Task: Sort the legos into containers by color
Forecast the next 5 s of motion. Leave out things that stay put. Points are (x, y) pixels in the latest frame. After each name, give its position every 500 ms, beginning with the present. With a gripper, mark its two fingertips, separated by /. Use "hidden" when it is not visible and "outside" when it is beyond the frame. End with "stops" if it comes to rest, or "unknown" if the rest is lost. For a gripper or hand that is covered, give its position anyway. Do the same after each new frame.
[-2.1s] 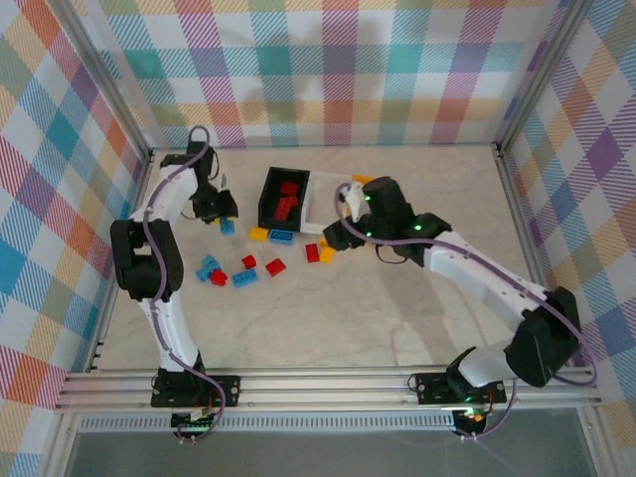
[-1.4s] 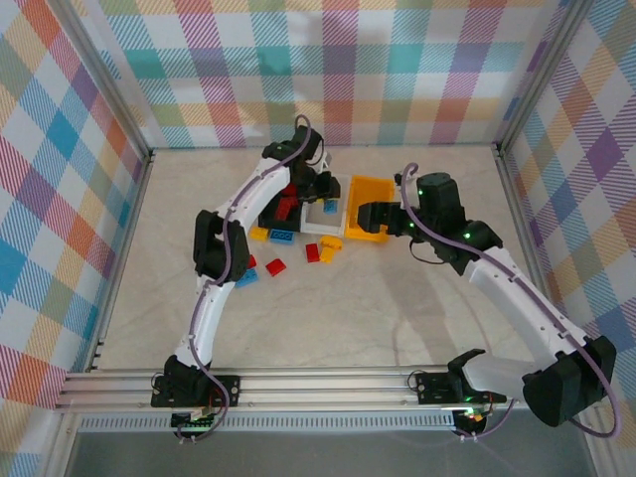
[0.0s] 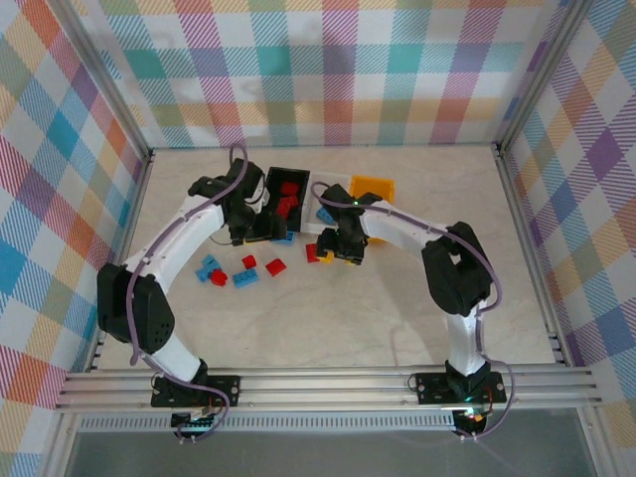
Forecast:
small yellow lego brick: (327, 254) (327, 254) (331, 258) (342, 245) (355, 228) (366, 216) hidden hidden hidden hidden hidden
curved yellow lego brick: hidden hidden hidden hidden hidden (329, 241) (329, 241) (329, 241) (329, 242) (335, 237) (342, 230)
robot's left gripper: (255, 240)/(279, 237) (236, 240)/(262, 235) (229, 246)/(254, 239) (233, 242)/(258, 236) (234, 250)/(259, 244) stops
robot's right gripper: (324, 257)/(345, 261) (322, 247)/(341, 252) (326, 256)/(338, 259) (340, 259)/(349, 260) (367, 201)/(375, 204) (354, 204)/(373, 207) (324, 245)/(347, 239) (321, 247)/(344, 242) (316, 247)/(334, 241) (324, 246)/(330, 244) (335, 233)/(342, 232)

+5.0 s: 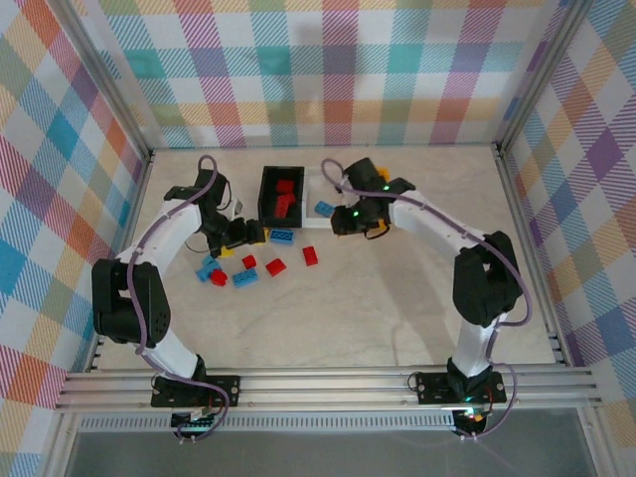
curved yellow lego brick: (343, 230) (360, 207) hidden hidden (359, 205) (359, 205) (359, 205) hidden hidden hidden (359, 205)
red lego brick: (310, 255) (310, 255) (310, 255) (310, 255) (310, 253) (309, 249) (313, 253) (293, 224) (275, 207) stops
robot's left gripper: (234, 252)/(260, 243) (254, 261)/(281, 256) (255, 263)/(282, 258) (232, 258)/(260, 249) (227, 264)/(255, 254) (225, 264)/(253, 254) (223, 264)/(251, 254) (223, 267)/(250, 256) (193, 267)/(222, 254) (201, 272)/(229, 258) (203, 271)/(230, 255)
robot's right gripper: (338, 228)/(344, 227) (367, 195)/(378, 196) (348, 203)/(366, 203) (306, 256)/(328, 249) (304, 258)/(324, 251) (302, 256)/(318, 250) (306, 256)/(316, 252) (278, 205)/(288, 203) (273, 201)/(289, 199) (278, 242)/(297, 235) (267, 271)/(287, 258)

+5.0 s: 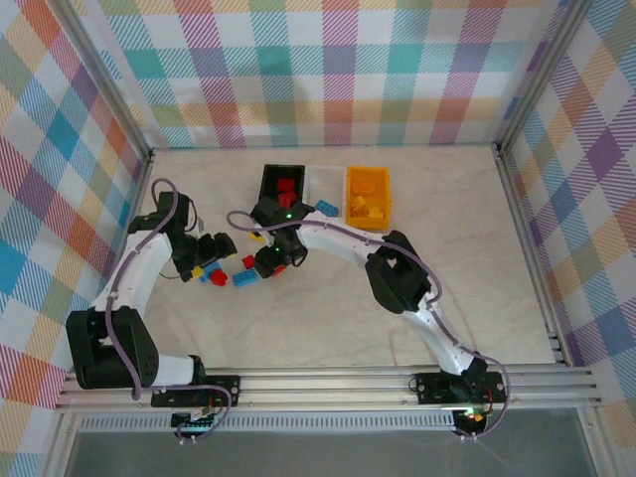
red lego brick: (275, 266) (275, 266) hidden hidden (287, 207) stops
small red lego brick: (248, 261) (248, 261) (248, 261) (248, 261) (248, 261) (248, 261) (248, 261) (249, 261) (252, 255) (255, 246) hidden
robot's left gripper: (203, 271)/(230, 255) (201, 271)/(229, 255) (203, 272)/(230, 256) (205, 277)/(232, 261) (215, 291)/(243, 277) (219, 267)/(244, 259) (240, 259)/(266, 255) (243, 262)/(264, 260) (247, 264)/(259, 262) (252, 250)/(263, 248) (266, 197)/(278, 193)
robot's right gripper: (266, 271)/(287, 258) (271, 273)/(288, 259) (276, 269)/(286, 260) (277, 222)/(290, 216) (277, 197)/(297, 190) (293, 217)/(314, 210) (310, 236)/(333, 230) (311, 240)/(334, 235) (313, 244)/(335, 238) (317, 243)/(339, 238) (317, 248)/(340, 242)

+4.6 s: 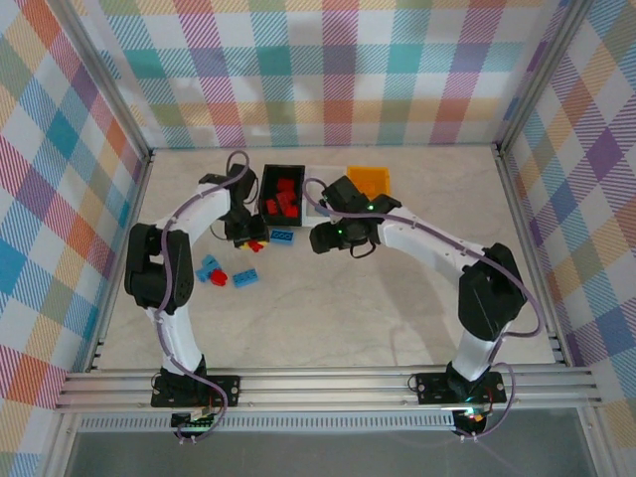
small red lego brick: (255, 244) hidden hidden hidden (279, 211) stops
blue lego brick: (244, 277) (244, 277) (244, 277) (244, 277) (244, 277) (244, 277) (245, 280) (260, 271) (303, 221) hidden (323, 193)
robot's left gripper: (253, 246)/(264, 244) (267, 196)/(280, 192) (270, 192)/(290, 186) (242, 240)/(267, 236) (242, 269)/(271, 283) (238, 272)/(257, 296) (241, 277)/(253, 292) (252, 274)/(259, 281) (298, 228)/(305, 231) (321, 194)/(337, 200) (308, 191)/(336, 203)
robot's right gripper: (318, 244)/(340, 239) (316, 249)/(339, 242) (301, 253)/(320, 250) (285, 256)/(305, 255) (304, 255)/(325, 251) (309, 258)/(330, 254) (308, 258)/(330, 255) (313, 255)/(334, 252) (345, 244)/(367, 243) (347, 247)/(369, 246) (340, 253)/(362, 252)

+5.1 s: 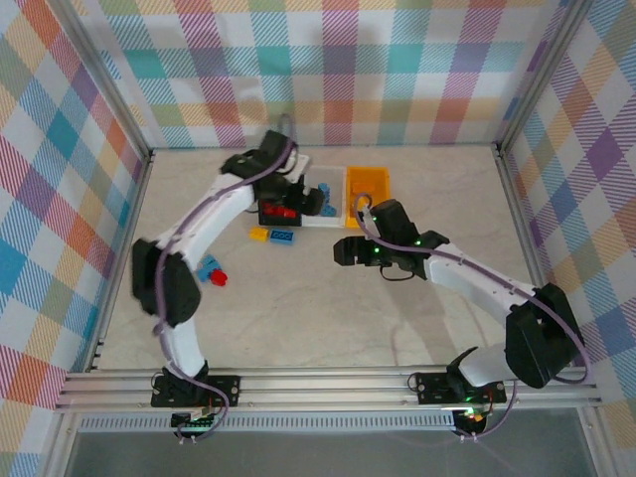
blue lego brick: (208, 270) (208, 270) (208, 270) (206, 273) (220, 253) (256, 216) (311, 185) (325, 183) stops
robot's left gripper: (283, 195)/(315, 204) (199, 276)/(231, 258) (189, 283)/(219, 263) (194, 284)/(220, 268) (203, 277)/(221, 264) (257, 214)/(272, 200) (310, 184)/(325, 171) (311, 184)/(333, 166) (203, 224)/(232, 207) (193, 269)/(220, 252) (198, 269)/(217, 257)
robot's right gripper: (336, 254)/(358, 252) (321, 259)/(342, 256) (324, 264)/(345, 262) (324, 265)/(345, 263) (324, 267)/(345, 266) (331, 256)/(353, 254) (342, 258)/(365, 255) (340, 261)/(364, 258) (312, 265)/(334, 261) (303, 265)/(324, 261) (304, 266)/(325, 263)

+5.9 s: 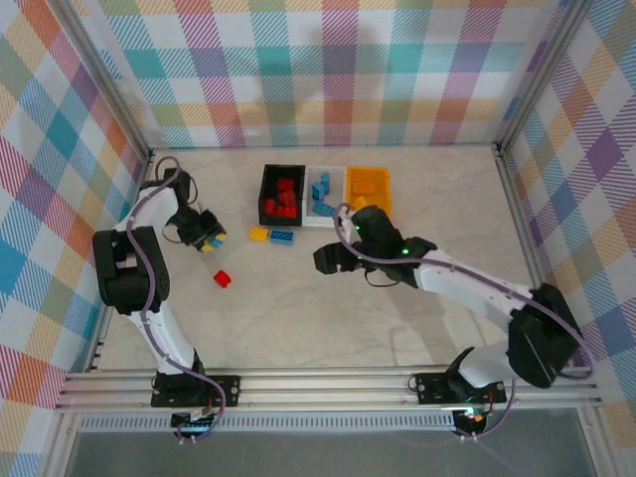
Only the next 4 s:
small blue lego brick: (215, 241) (273, 219) (331, 197) stops
robot's left gripper: (215, 246)/(223, 240) (297, 182)/(305, 177) (316, 191)/(332, 180) (242, 188)/(264, 173) (167, 261)/(203, 241) (148, 282)/(185, 260) (146, 290)/(184, 269) (153, 288)/(190, 267) (239, 280)/(274, 271)
robot's right gripper: (317, 258)/(339, 252) (342, 244)/(365, 237) (344, 249)/(369, 241) (285, 265)/(305, 252) (224, 277)/(241, 260) (216, 282)/(232, 264) (213, 283)/(223, 269) (234, 290)/(238, 282) (331, 274)/(339, 270)

